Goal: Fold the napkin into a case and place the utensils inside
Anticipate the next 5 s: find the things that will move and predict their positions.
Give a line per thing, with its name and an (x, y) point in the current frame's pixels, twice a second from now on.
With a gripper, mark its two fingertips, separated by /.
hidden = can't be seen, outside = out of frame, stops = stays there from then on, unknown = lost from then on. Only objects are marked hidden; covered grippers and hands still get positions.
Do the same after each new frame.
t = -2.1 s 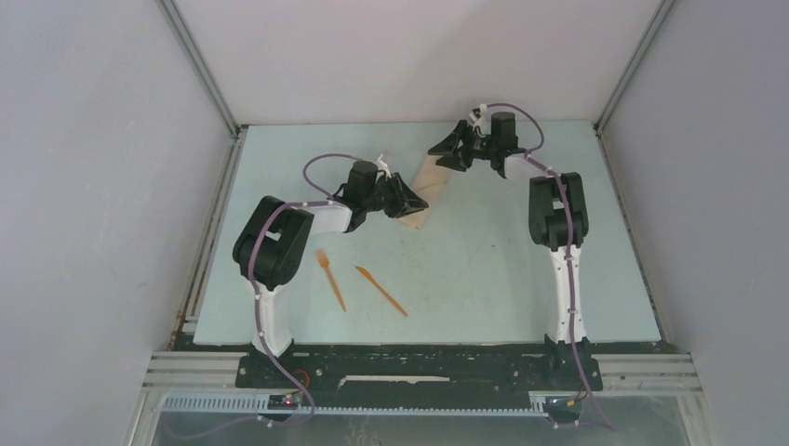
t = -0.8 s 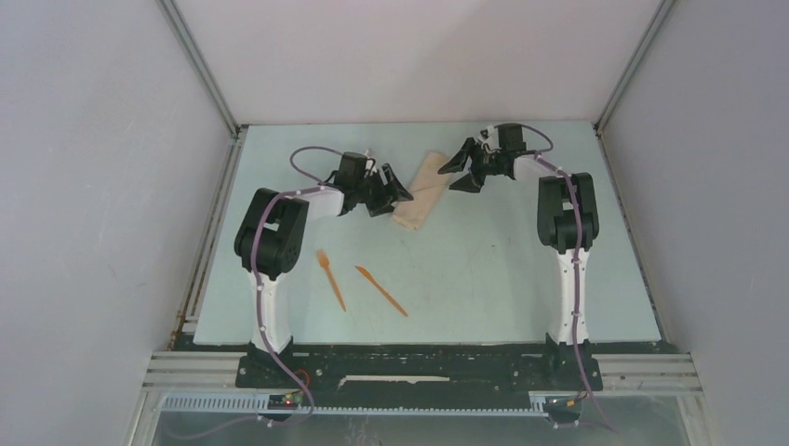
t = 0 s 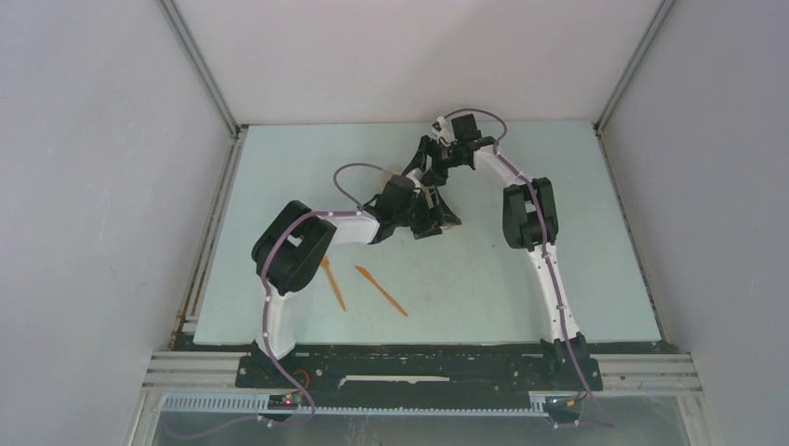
orange fork: (332, 280) (332, 280) (332, 280) (332, 280) (332, 280) (332, 280) (332, 280) (333, 272) (353, 226) (379, 175) (392, 175)
robot's left gripper: (442, 230)/(459, 221) (405, 192)/(412, 188) (402, 185)/(405, 182) (399, 171)/(410, 161) (355, 214)/(373, 205) (306, 287)/(332, 264) (317, 280)/(332, 267) (324, 270)/(325, 269) (336, 203)/(336, 203) (368, 167)/(368, 167) (378, 164)/(378, 164)
robot's right gripper: (406, 175)/(418, 184) (437, 166)/(448, 175) (427, 221)/(431, 226) (431, 217)/(436, 222) (425, 221)/(436, 228) (414, 253)/(429, 254) (435, 253)/(450, 254) (443, 252)/(457, 255) (446, 253)/(461, 255) (457, 254)/(471, 257) (466, 253)/(479, 257)

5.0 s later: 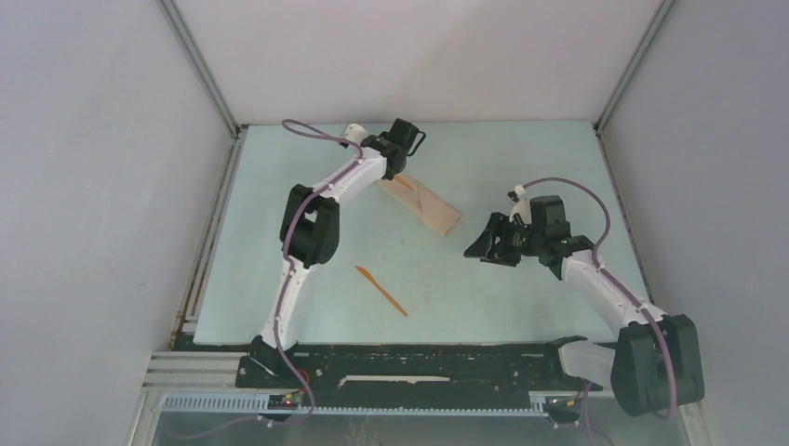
orange fork: (393, 175) (403, 180) (411, 185) (418, 191) (423, 196) (425, 199) (428, 203) stops
robot's left gripper: (378, 165)/(378, 165) (390, 169)/(390, 169) (402, 178)/(402, 178) (412, 182)/(412, 182) (417, 187)/(417, 187) (420, 191)/(420, 191) (424, 194)/(424, 194) (421, 199)/(430, 192) (394, 201)/(418, 186) (347, 257)/(370, 238) (358, 290)/(377, 268)
robot's right gripper: (466, 253)/(480, 258) (467, 256)/(480, 261) (467, 258)/(480, 262) (468, 261)/(481, 265) (469, 256)/(482, 263) (460, 240)/(468, 248) (456, 229)/(460, 233) (456, 230)/(458, 233) (455, 231)/(458, 234) (454, 226)/(467, 232) (464, 232)/(479, 237)

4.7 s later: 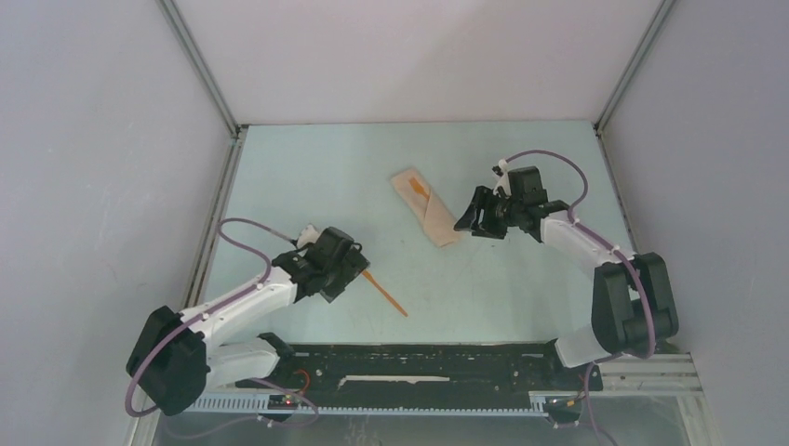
orange knife: (381, 290) (381, 290) (381, 289) (386, 288) (377, 275) (401, 190) (406, 173) (409, 177) (413, 187) (417, 198) (422, 208)
robot's left gripper: (344, 286)/(366, 265) (367, 288)/(382, 270) (371, 294)/(379, 282) (381, 286)/(381, 286) (372, 270)/(372, 270) (389, 183)/(389, 183) (393, 173)/(393, 173) (403, 172)/(403, 172) (407, 183)/(407, 183) (413, 197)/(413, 197) (419, 206)/(419, 206)
robot's right gripper: (457, 227)/(472, 232) (466, 233)/(481, 238) (468, 234)/(482, 239) (472, 232)/(485, 237) (474, 233)/(488, 238) (474, 233)/(488, 238) (472, 234)/(485, 240) (471, 235)/(484, 240) (471, 235)/(483, 240) (469, 236)/(482, 242) (458, 244)/(468, 250)

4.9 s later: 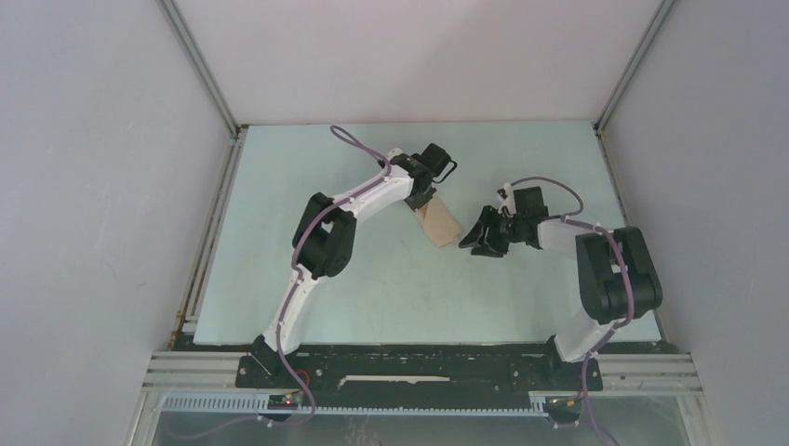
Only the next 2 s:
robot's left gripper: (419, 204)/(419, 204) (423, 207)/(423, 207) (406, 210)/(424, 197) (348, 197)/(380, 182) (263, 203)/(294, 213)
robot's right gripper: (460, 245)/(470, 251) (455, 242)/(462, 247) (457, 242)/(466, 247) (469, 241)/(490, 243) (553, 236)/(587, 227)

